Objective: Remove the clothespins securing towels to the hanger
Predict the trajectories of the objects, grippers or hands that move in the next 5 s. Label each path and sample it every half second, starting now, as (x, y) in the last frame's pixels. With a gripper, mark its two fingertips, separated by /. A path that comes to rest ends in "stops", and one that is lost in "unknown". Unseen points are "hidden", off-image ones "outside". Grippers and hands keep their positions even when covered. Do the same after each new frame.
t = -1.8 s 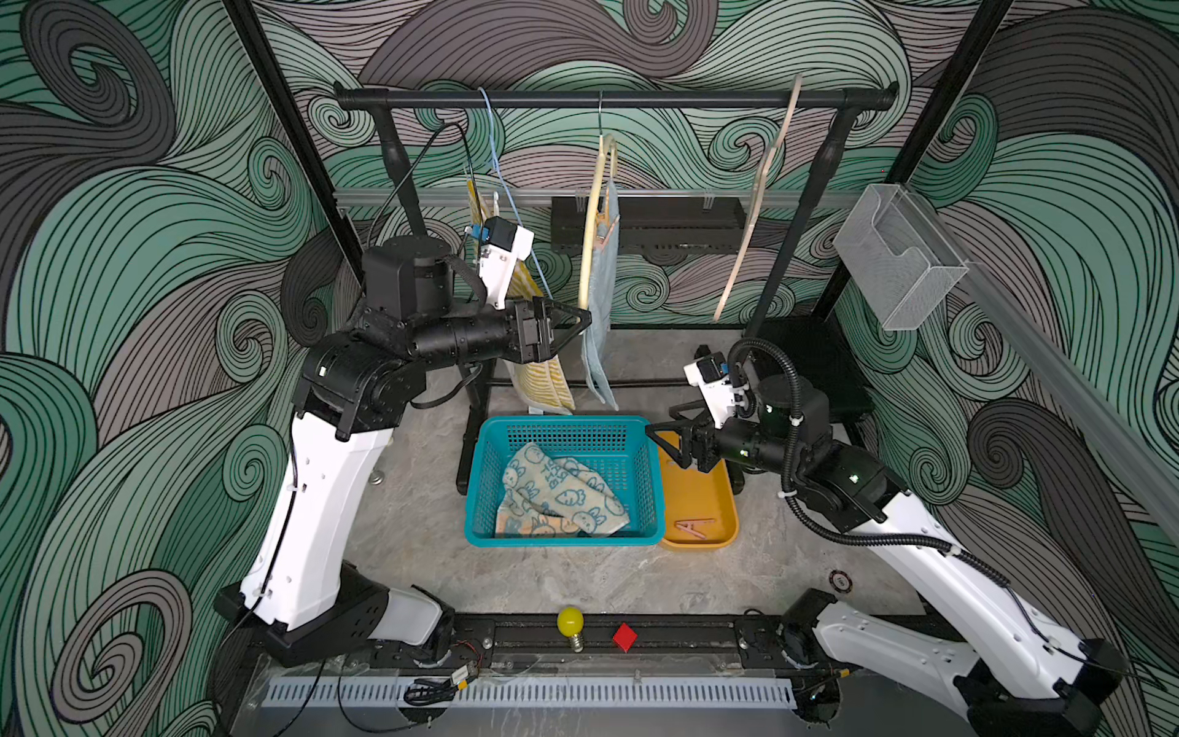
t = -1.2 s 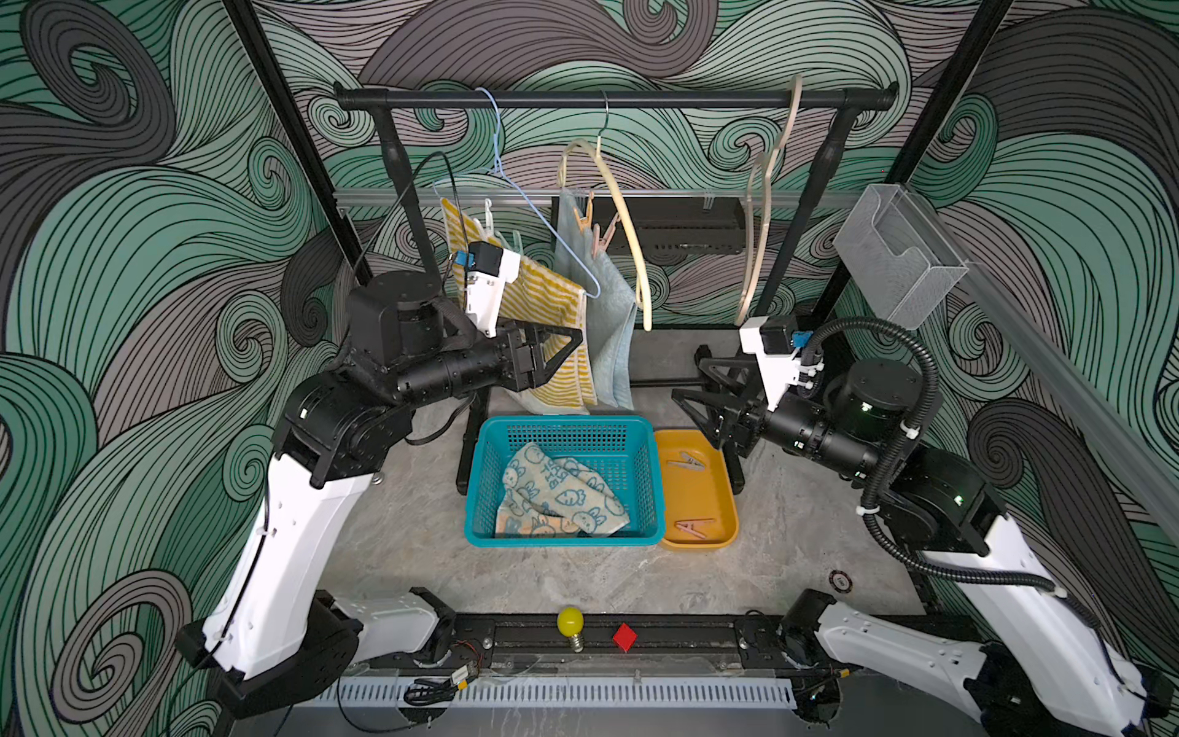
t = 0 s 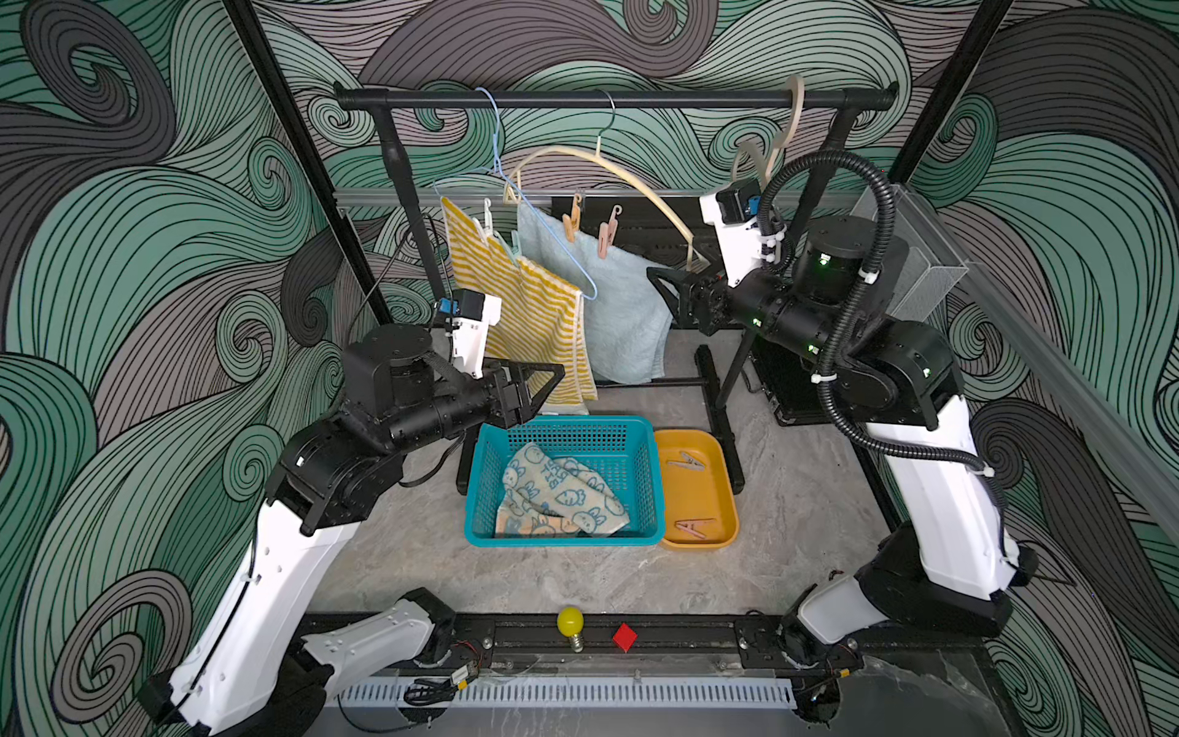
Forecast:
cream hanger with metal hook: (602, 193) (606, 193) (602, 193) (604, 193) (607, 178) (625, 190) (660, 205) (665, 262) (700, 322) (672, 373) (622, 388)
light blue towel: (599, 295) (610, 293) (602, 297) (605, 294) (605, 279) (621, 293) (643, 308) (650, 363) (678, 408) (657, 461) (613, 481)
pink clothespin: (608, 230) (612, 230) (604, 236) (607, 233) (611, 217) (626, 228) (660, 243) (661, 304) (694, 355) (671, 406) (625, 419)
orange clothespin: (571, 217) (580, 216) (577, 216) (578, 214) (580, 197) (595, 208) (626, 216) (626, 280) (654, 331) (626, 387) (576, 405)
robot's left gripper: (534, 367)/(561, 371) (536, 371)/(563, 376) (530, 374)/(558, 379) (524, 374)/(552, 379) (524, 373)/(551, 378) (521, 372)/(550, 377) (519, 372)/(547, 376) (507, 376)/(537, 380) (504, 389)/(533, 394) (503, 394)/(531, 400) (493, 401)/(522, 406)
robot's right gripper: (651, 271)/(693, 243) (663, 263)/(706, 237) (655, 271)/(679, 257) (659, 266)/(664, 263) (666, 252)/(671, 250) (683, 267)/(688, 264) (726, 294)/(731, 291) (732, 351)/(736, 348) (772, 406)/(776, 403) (770, 455)/(772, 450) (727, 452)/(728, 447)

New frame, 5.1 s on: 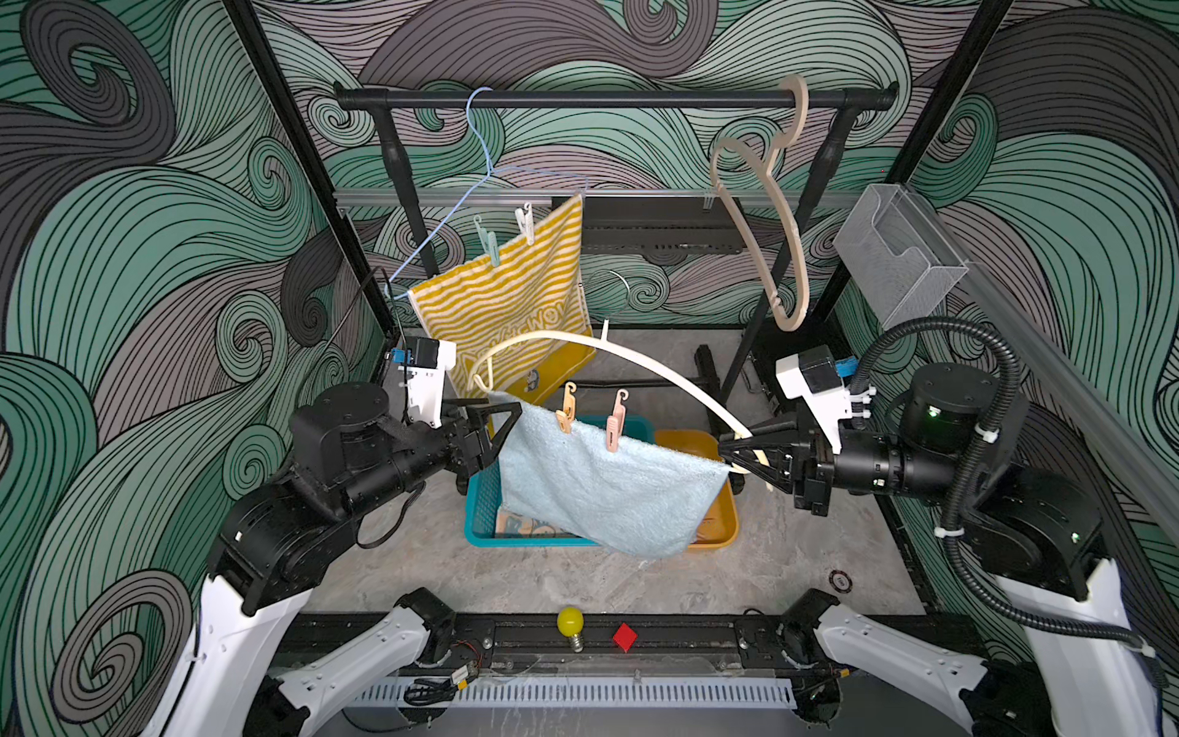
cream hanger with metal hook: (612, 389) (562, 385) (559, 399) (565, 410) (570, 415) (571, 412) (572, 410) (573, 408) (573, 411) (573, 411) (569, 431)
light blue towel: (604, 483) (566, 461) (562, 484) (563, 493) (566, 495) (567, 492) (568, 491) (569, 491) (569, 492) stops
pink clothespin: (615, 420) (567, 411) (565, 425) (564, 439) (566, 446) (569, 441) (570, 440) (572, 441) (571, 443) (573, 444) (576, 462)
orange clothespin: (566, 407) (521, 405) (523, 422) (526, 437) (528, 444) (530, 439) (532, 438) (537, 437) (535, 441) (536, 442) (538, 464)
robot's left gripper: (492, 402)/(520, 407) (483, 411)/(513, 416) (495, 404)/(525, 408) (515, 396)/(545, 400) (530, 394)/(559, 397) (543, 386)/(569, 389) (545, 380)/(569, 383) (559, 372)/(573, 374) (552, 368)/(570, 370) (567, 367)/(568, 367) (564, 378)/(565, 378)
robot's right gripper: (716, 445)/(717, 440) (664, 423)/(665, 418) (653, 427)/(653, 424) (646, 435)/(646, 432) (645, 443)/(645, 441) (646, 439)/(647, 436) (646, 439)/(646, 437) (648, 440)/(648, 438) (648, 441)/(648, 439) (647, 441)/(648, 438) (649, 431)/(657, 415)

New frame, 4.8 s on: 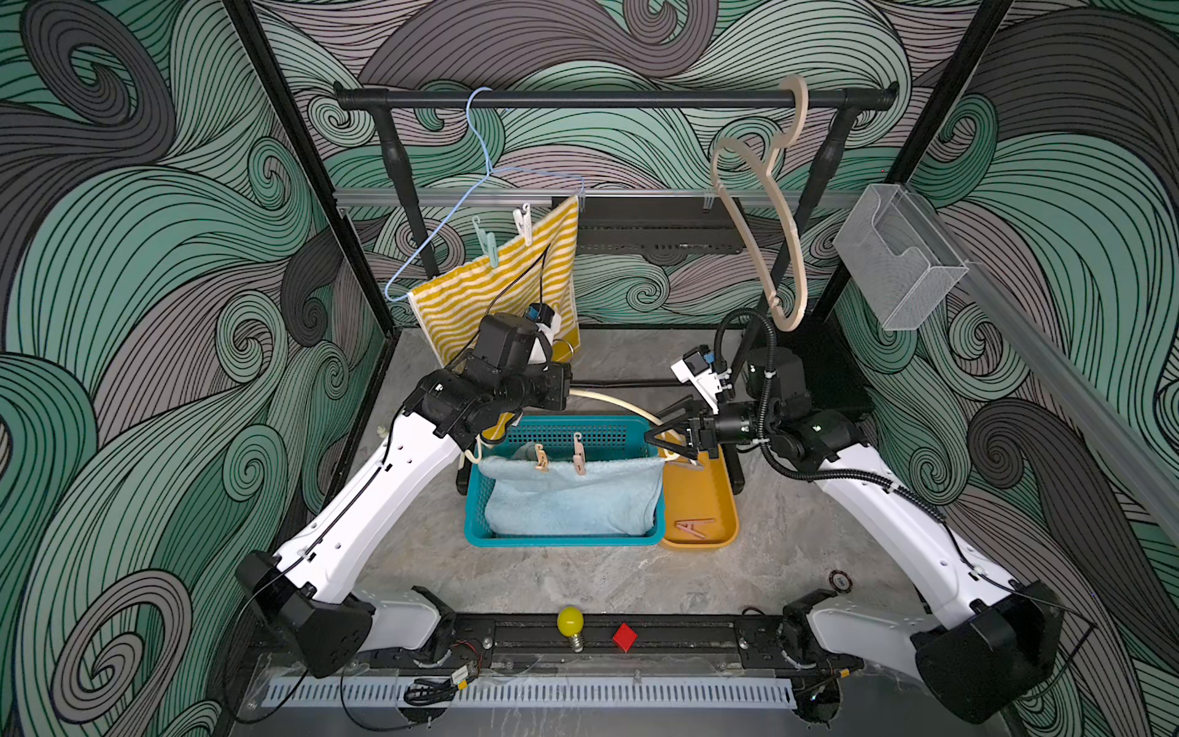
cream hanger with metal hook: (571, 422) (566, 444) (564, 458) (564, 467) (562, 476) stops
pink clothespin: (578, 453) (572, 474) (570, 488) (572, 499) (572, 510) (571, 513) stops
orange clothespin: (540, 455) (534, 479) (534, 494) (535, 506) (535, 519) (535, 524) stops
robot's left gripper: (567, 377)/(568, 377) (563, 393)/(564, 393) (563, 414)/(564, 414) (564, 427)/(565, 427) (563, 435)/(564, 435) stops
robot's right gripper: (645, 437)/(648, 423) (659, 423)/(669, 408) (646, 461)/(657, 441) (626, 486)/(636, 464) (600, 518)/(610, 491) (581, 537)/(591, 508) (568, 532)/(577, 504) (566, 532)/(574, 507) (564, 531)/(571, 510) stops

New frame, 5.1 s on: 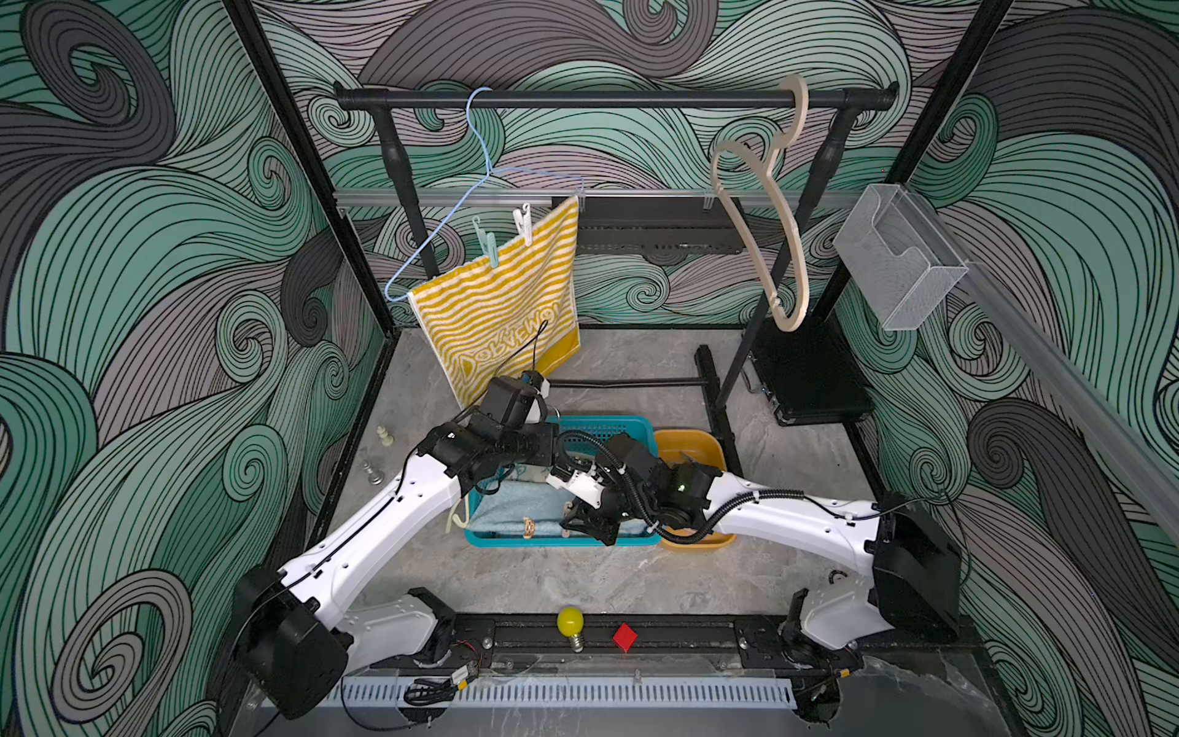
pink clothespin: (566, 521) (566, 520) (566, 499) (577, 484) (617, 464) (671, 446) (688, 457) stops
robot's right gripper: (562, 525)/(565, 516) (561, 522)/(565, 515) (562, 499)/(565, 491) (572, 487)/(576, 479) (619, 455)/(624, 449) (672, 435)/(678, 433) (687, 444)/(694, 444) (677, 458)/(683, 457) (665, 454)/(673, 454) (657, 446)/(678, 446) (667, 434)/(692, 433)

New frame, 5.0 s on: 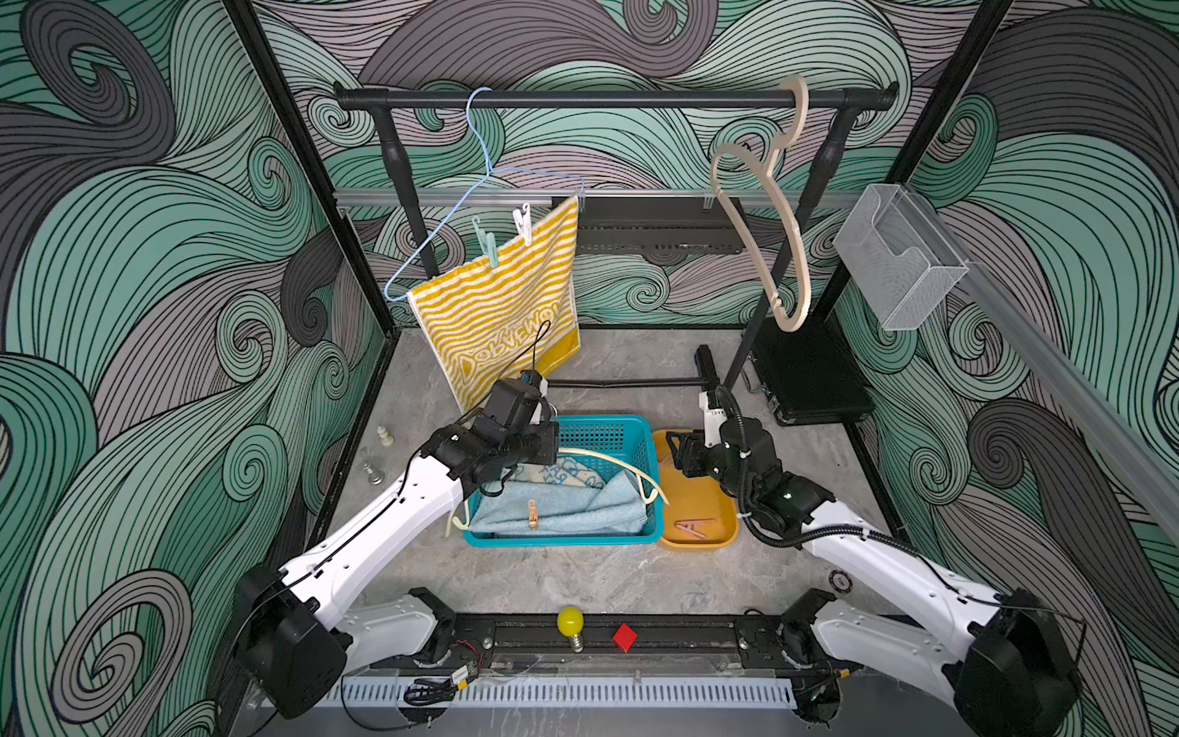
robot's right gripper: (667, 434)/(692, 433) (664, 434)/(687, 427) (648, 452)/(665, 437) (602, 506)/(614, 479) (567, 538)/(576, 508) (542, 538)/(552, 510) (541, 535)/(551, 507) (541, 529)/(552, 502) (538, 529)/(547, 506) stops

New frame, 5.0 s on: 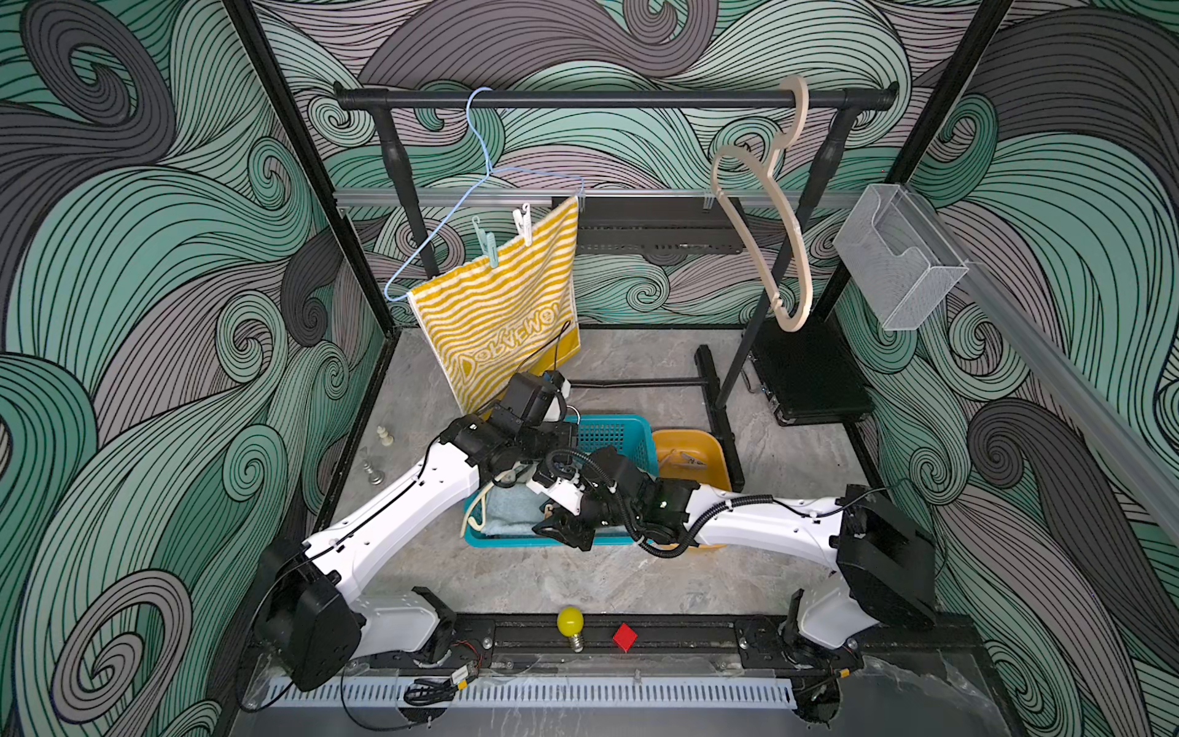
orange clothespin: (547, 512) (547, 514) (544, 523) (544, 524) (545, 516) (557, 498) (596, 473) (661, 443) (700, 455) (703, 468) (698, 477)
robot's right gripper: (534, 530)/(541, 512) (534, 529)/(540, 513) (535, 521)/(537, 516) (536, 518)/(538, 513) (540, 509)/(542, 503) (545, 490)/(548, 485) (585, 467)/(589, 462) (663, 428)/(668, 425) (703, 439)/(708, 439) (702, 455)/(708, 455) (696, 461)/(701, 462)

